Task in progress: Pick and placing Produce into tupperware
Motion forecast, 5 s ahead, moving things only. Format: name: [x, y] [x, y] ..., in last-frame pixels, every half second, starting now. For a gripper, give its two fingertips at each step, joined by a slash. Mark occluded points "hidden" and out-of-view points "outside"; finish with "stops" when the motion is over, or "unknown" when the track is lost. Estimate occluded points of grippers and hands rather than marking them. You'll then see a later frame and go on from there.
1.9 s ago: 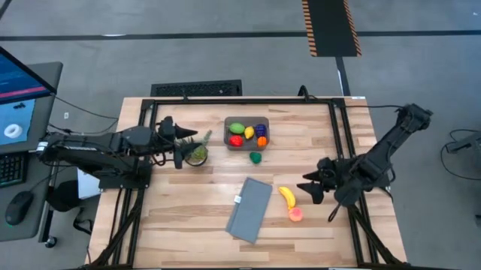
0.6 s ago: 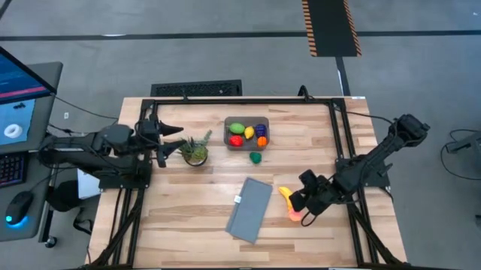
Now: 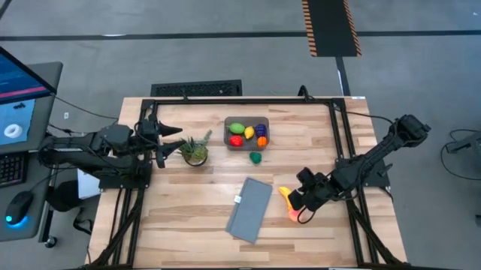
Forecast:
yellow banana: [288, 197] [288, 197] [288, 197] [288, 197] [288, 197] [286, 194] [285, 190] [283, 180] [279, 166] [275, 153] [271, 142]
robot's right gripper: [289, 197]/[298, 189] [285, 198]/[295, 189] [284, 202]/[294, 193] [285, 200]/[295, 192] [287, 198]/[295, 192] [285, 194]/[291, 189] [283, 191]/[289, 186] [281, 181]/[286, 177] [275, 165]/[280, 161] [272, 152]/[277, 148] [268, 143]/[273, 140]

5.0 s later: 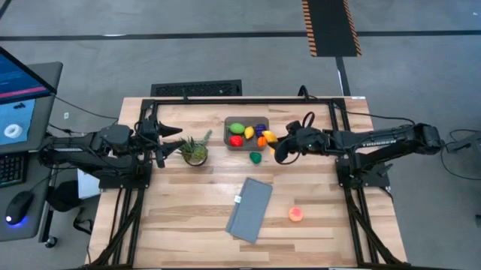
yellow banana: [271, 142] [269, 133] [268, 128] [268, 126] [259, 128] [251, 127] [248, 132] stops
robot's right gripper: [268, 143]/[273, 140] [267, 135]/[271, 131] [266, 131]/[270, 127] [266, 129]/[271, 125] [255, 131]/[260, 127] [249, 128]/[254, 124] [247, 134]/[252, 131] [243, 134]/[248, 130] stops

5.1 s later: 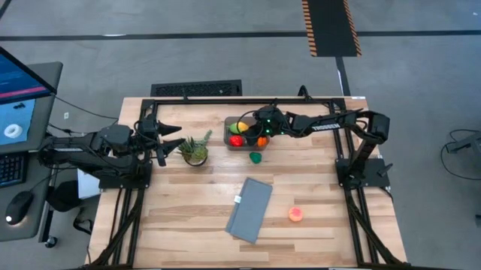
robot's left gripper: [182, 128]/[185, 138] [182, 128]/[185, 138] [182, 129]/[185, 139] [182, 129]/[185, 140] [182, 129]/[185, 140] [182, 129]/[185, 140] [182, 130]/[185, 140] [182, 129]/[185, 138] [181, 134]/[185, 143] [176, 134]/[179, 143] [173, 132]/[176, 141]
robot's right gripper: [242, 133]/[248, 128] [242, 133]/[248, 128] [238, 132]/[242, 126] [245, 138]/[250, 132] [257, 145]/[262, 139] [260, 155]/[267, 148] [261, 161]/[270, 156] [261, 169]/[269, 162] [249, 159]/[260, 156] [248, 163]/[261, 161] [253, 159]/[266, 158]

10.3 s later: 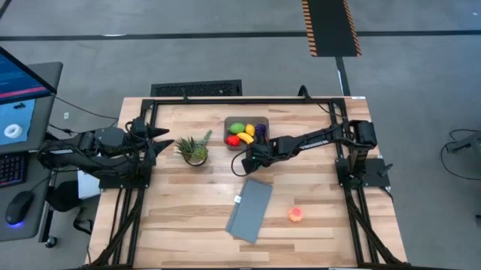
robot's right gripper: [251, 165]/[263, 160] [252, 164]/[263, 160] [253, 163]/[263, 159] [253, 164]/[262, 161] [252, 165]/[262, 162] [249, 166]/[258, 162] [246, 168]/[255, 163] [239, 165]/[249, 160] [238, 154]/[247, 149] [243, 143]/[253, 137] [245, 136]/[255, 131]

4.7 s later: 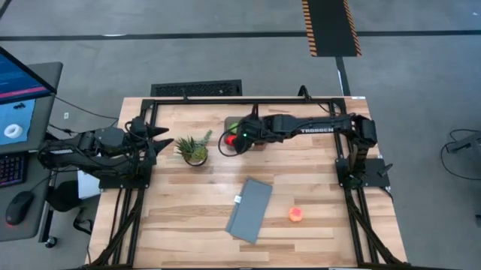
robot's right gripper: [244, 140]/[254, 134] [246, 135]/[256, 129] [247, 130]/[257, 125] [246, 129]/[256, 123] [246, 130]/[255, 124] [245, 134]/[254, 128] [243, 138]/[252, 132] stops

